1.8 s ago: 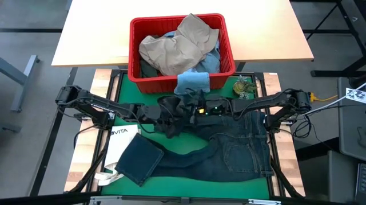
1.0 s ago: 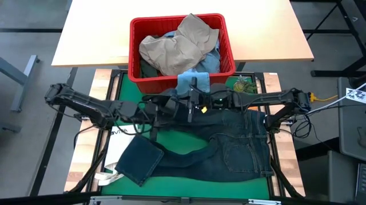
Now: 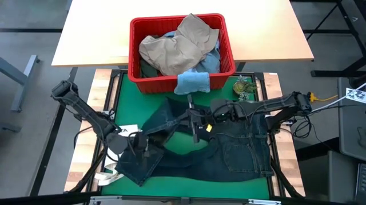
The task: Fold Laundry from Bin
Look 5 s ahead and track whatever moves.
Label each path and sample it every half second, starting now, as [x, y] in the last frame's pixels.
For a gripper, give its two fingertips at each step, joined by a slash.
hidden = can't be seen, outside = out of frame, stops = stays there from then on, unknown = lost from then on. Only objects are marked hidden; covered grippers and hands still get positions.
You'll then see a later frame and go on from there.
left gripper: [169, 136]/[166, 147] [162, 128]/[161, 138] [159, 122]/[157, 133] [164, 121]/[164, 131] [167, 127]/[165, 136] [174, 136]/[174, 143] [174, 137]/[178, 143] [163, 129]/[170, 135] [156, 125]/[162, 130] [156, 125]/[159, 127] [154, 127]/[157, 129]
right gripper: [174, 120]/[174, 123] [173, 106]/[173, 109] [174, 97]/[174, 100] [173, 93]/[173, 96] [173, 91]/[172, 93] [172, 88]/[171, 91] [172, 90]/[172, 93] [175, 99]/[175, 102] [181, 104]/[181, 107] [184, 107]/[184, 110] [184, 107]/[184, 110]

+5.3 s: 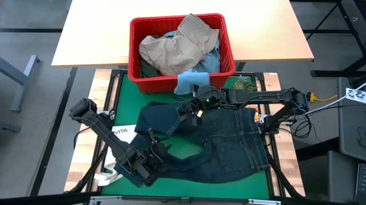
left gripper: [154, 130]/[157, 132] [145, 128]/[149, 130] [143, 127]/[150, 131] [142, 127]/[149, 132] [139, 127]/[145, 133] [138, 127]/[143, 134] [140, 128]/[143, 134] [141, 129]/[143, 133] [141, 129]/[143, 133] stops
right gripper: [184, 107]/[184, 110] [188, 108]/[189, 111] [194, 112]/[195, 119] [199, 117]/[200, 127] [196, 126]/[199, 136] [194, 132]/[197, 141] [191, 133]/[193, 142] [191, 134]/[193, 141] [192, 136]/[193, 140] [195, 137]/[196, 140] [204, 138]/[204, 141]

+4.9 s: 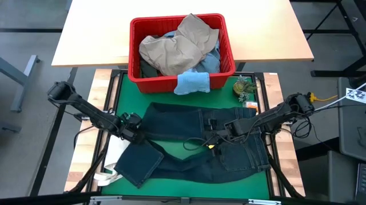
left gripper: [142, 132]/[143, 134] [140, 130]/[142, 135] [144, 116]/[143, 126] [146, 113]/[145, 124] [149, 115]/[147, 125] [150, 116]/[148, 125] [150, 117]/[148, 124] [150, 118]/[149, 122] stops
right gripper: [204, 138]/[204, 141] [204, 138]/[205, 142] [202, 129]/[206, 139] [200, 118]/[203, 128] [198, 114]/[202, 124] [201, 110]/[204, 120] [201, 109]/[203, 118] [202, 108]/[203, 116] [201, 110]/[202, 116] [199, 112]/[200, 116] [200, 114]/[201, 117]

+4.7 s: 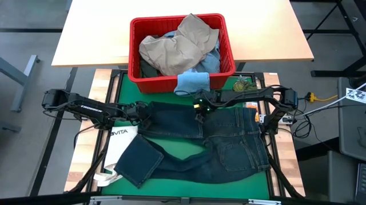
left gripper: [150, 118]/[149, 121] [149, 117]/[148, 120] [148, 116]/[146, 119] [150, 111]/[148, 119] [154, 112]/[151, 120] [155, 109]/[153, 114] [155, 105]/[154, 108] [156, 104]/[155, 110] [156, 109]/[153, 118] [153, 120]/[149, 129] [150, 126]/[146, 134]
right gripper: [199, 113]/[200, 116] [201, 115]/[202, 118] [203, 117]/[204, 120] [204, 118]/[204, 121] [204, 118]/[204, 121] [204, 118]/[205, 121] [205, 118]/[205, 121] [205, 118]/[205, 121] [203, 117]/[205, 122] [197, 121]/[200, 130] [192, 128]/[196, 137]

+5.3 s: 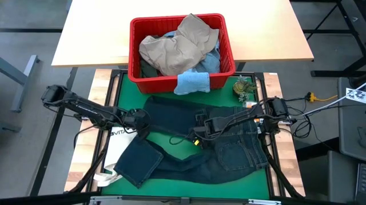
left gripper: [149, 129]/[145, 136] [149, 132]/[146, 136] [149, 130]/[145, 136] [150, 137]/[144, 145] [150, 145]/[142, 153] [143, 163]/[135, 169] [140, 169]/[132, 174] [138, 170]/[130, 175] stops
right gripper: [190, 132]/[193, 140] [190, 134]/[192, 138] [186, 132]/[190, 139] [189, 144]/[193, 152] [192, 155]/[197, 163] [193, 157]/[198, 165] [188, 160]/[193, 169] [174, 166]/[177, 175] [161, 164]/[163, 174] [157, 162]/[160, 170] [155, 161]/[157, 165]

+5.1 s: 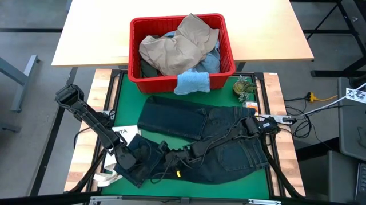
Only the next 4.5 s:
left gripper: [135, 171]/[132, 174] [131, 163]/[128, 165] [126, 154]/[124, 156] [129, 145]/[127, 147] [133, 140]/[131, 142] [137, 139]/[135, 141] [137, 139]/[135, 141] [136, 139]/[134, 141] [125, 138]/[123, 141] [112, 142]/[110, 144]
right gripper: [155, 161]/[156, 164] [150, 154]/[151, 157] [145, 147]/[146, 150] [146, 140]/[147, 143] [148, 136]/[148, 139] [150, 137]/[150, 140] [150, 137]/[150, 140] [150, 137]/[151, 141] [144, 134]/[146, 142] [162, 132]/[166, 141]

